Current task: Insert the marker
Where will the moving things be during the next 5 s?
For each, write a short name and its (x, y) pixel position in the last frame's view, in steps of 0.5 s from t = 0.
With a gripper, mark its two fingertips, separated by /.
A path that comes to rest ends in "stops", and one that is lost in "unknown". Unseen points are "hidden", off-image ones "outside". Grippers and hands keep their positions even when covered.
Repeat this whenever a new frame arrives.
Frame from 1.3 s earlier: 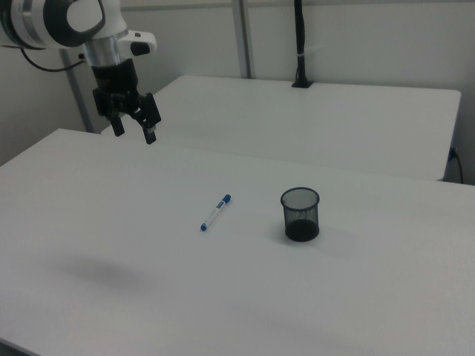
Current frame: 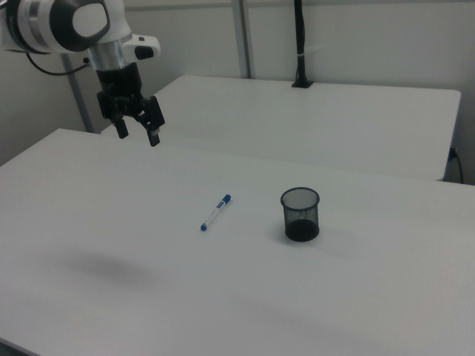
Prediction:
blue and white marker: (216, 212) (216, 212) (216, 212) (216, 212) (216, 212) (216, 212) (216, 209) (224, 193) (253, 173) (283, 154) (297, 161)
gripper: (155, 144)/(127, 137) (171, 150)/(143, 143) (198, 169)/(171, 162) (216, 185)/(191, 179) (230, 196)/(209, 192) (232, 201)/(218, 198) (231, 200)/(226, 199) (237, 179)/(232, 178) (268, 144)/(263, 143) (305, 126)/(300, 125) (317, 146)/(311, 145)

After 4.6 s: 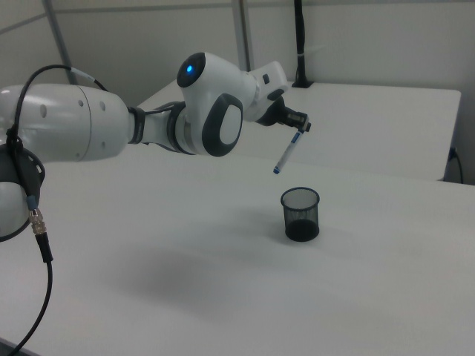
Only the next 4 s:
blue and white marker: (290, 149) (299, 165) (305, 176) (307, 182) (305, 193) (304, 205) stops
gripper: (309, 127)/(303, 126) (319, 152)/(314, 151) (323, 151)/(317, 150) (323, 158)/(315, 156) (328, 160)/(305, 155) (284, 145)/(258, 141) (215, 133)/(190, 131) (165, 139)/(139, 136) (165, 138)/(136, 132)

